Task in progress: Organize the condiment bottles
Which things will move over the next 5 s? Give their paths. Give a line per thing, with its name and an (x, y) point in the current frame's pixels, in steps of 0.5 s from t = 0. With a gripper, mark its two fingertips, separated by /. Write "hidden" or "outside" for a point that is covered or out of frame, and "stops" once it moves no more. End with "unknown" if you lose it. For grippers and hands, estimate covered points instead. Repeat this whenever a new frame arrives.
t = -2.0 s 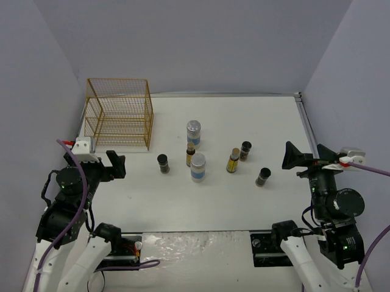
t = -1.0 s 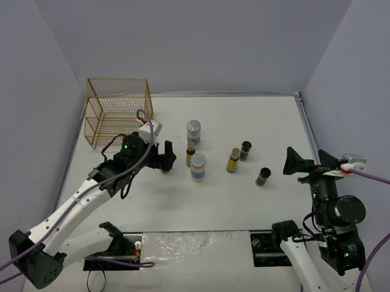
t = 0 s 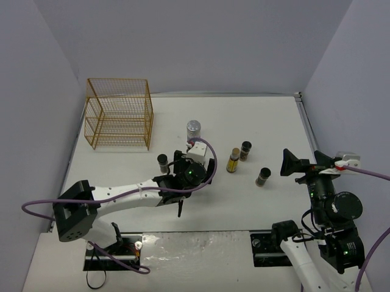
blue-label silver-lid jar: hidden hidden hidden (159, 140) (113, 88) (101, 82) (106, 90) (111, 99) (113, 103) (114, 106) (115, 106)
robot's left gripper: (189, 163)/(210, 168) (194, 163)/(208, 166) (190, 165)/(201, 168) (142, 126)/(154, 127) (101, 77)/(114, 75) (91, 68)/(102, 65) (95, 66)/(106, 64) (103, 88)/(113, 87) (103, 90)/(117, 88) (101, 94)/(121, 91) (170, 103)/(188, 112)
robot's right gripper: (286, 149)/(314, 150) (285, 151)/(313, 152) (285, 152)/(313, 152) (282, 151)/(310, 151) (276, 149)/(303, 148) (267, 149)/(293, 145) (264, 148)/(289, 144) stops

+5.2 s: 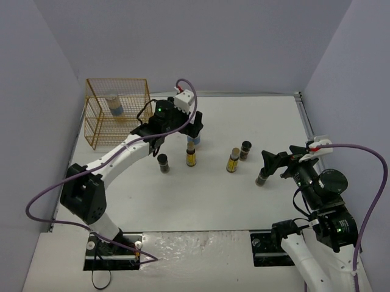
blue-label silver-lid jar: (194, 134) hidden hidden (188, 127) (155, 99) (120, 77) (122, 80) (127, 91) (131, 104) (132, 107) hidden
robot's left gripper: (186, 116)/(203, 126) (186, 129)/(204, 137) (191, 126)/(203, 131) (190, 126)/(200, 130) (132, 74)/(146, 75) (115, 75)/(127, 74) (113, 71)/(125, 70) (122, 82)/(133, 82) (123, 94)/(138, 93) (123, 96)/(143, 95) (175, 141)/(193, 149)

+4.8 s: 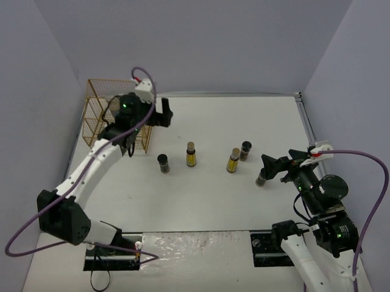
yellow-label bottle: (191, 155) (191, 155) hidden (191, 155) (190, 153) (174, 140) (116, 108) (99, 107) (102, 103) (109, 117) (112, 119)
robot's left gripper: (154, 110)/(174, 115) (177, 151)/(195, 159) (186, 150)/(198, 155) (188, 148)/(196, 152) (190, 148)/(194, 149) (180, 129)/(184, 130) (111, 97)/(116, 96) (93, 95)/(98, 94) (98, 93)/(103, 93) (107, 110)/(111, 109) (99, 112)/(118, 107)

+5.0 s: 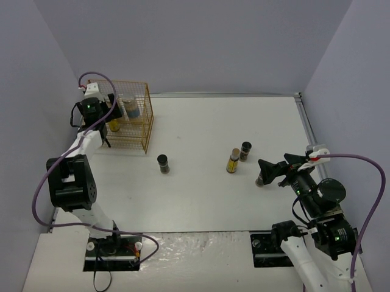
yellow-label bottle: (233, 161) (233, 161) (233, 161) (233, 161) (233, 161) (223, 155) (152, 117) (117, 105) (118, 109) (124, 121) (125, 122)
robot's left gripper: (99, 112)/(118, 107) (142, 109)/(162, 111) (215, 150)/(229, 163) (231, 144)/(243, 158) (238, 150)/(243, 156) (229, 150)/(232, 153) (155, 99)/(160, 100) (112, 93)/(117, 93) (115, 93)/(120, 92) (122, 112)/(127, 111) (116, 112)/(134, 109)

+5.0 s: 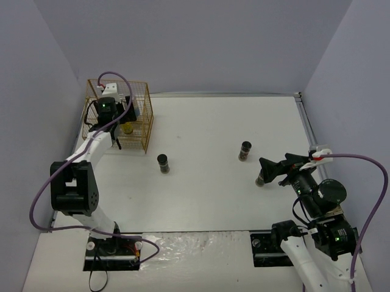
black-cap spice shaker: (163, 164) (163, 164) (163, 164) (163, 164) (151, 157) (115, 137) (98, 128) (98, 131) (99, 132) (99, 132) hidden
robot's left gripper: (115, 113)/(134, 111) (139, 130)/(160, 131) (150, 156)/(171, 158) (154, 160)/(170, 161) (158, 158)/(165, 158) (109, 133)/(117, 131) (89, 122)/(96, 119) (94, 129)/(101, 126) (91, 134)/(107, 126) (98, 123)/(119, 116) (126, 144)/(147, 145)
robot's right gripper: (261, 158)/(284, 153) (260, 160)/(282, 155) (261, 161)/(283, 156) (261, 162)/(283, 157) (261, 163)/(284, 157) (261, 163)/(283, 157) (260, 164)/(282, 157) (260, 163)/(282, 157) (261, 163)/(283, 157) (259, 153)/(281, 155) (247, 147)/(268, 150)

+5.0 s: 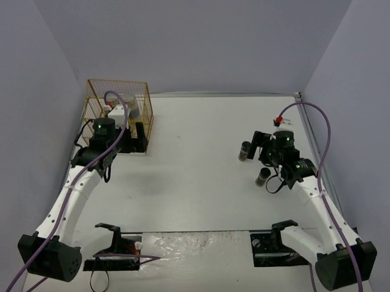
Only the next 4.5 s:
black-cap spice shaker: (245, 151) (245, 151) (242, 150) (212, 151) (175, 156) (175, 156) (175, 156) (175, 156) (172, 155) (144, 140)
robot's left gripper: (127, 141)/(148, 142) (120, 145)/(142, 146) (118, 145)/(140, 146) (117, 145)/(140, 146) (116, 145)/(139, 146) (120, 145)/(142, 146) (150, 152)/(169, 155) (165, 150)/(185, 155) (173, 152)/(179, 153) (152, 142)/(160, 143)
robot's right gripper: (249, 149)/(270, 153) (235, 146)/(252, 147) (234, 145)/(246, 146) (220, 149)/(226, 149) (172, 156)/(178, 153) (172, 164)/(189, 154) (220, 151)/(243, 146) (232, 156)/(255, 153) (231, 158)/(253, 156) (230, 159)/(253, 157)

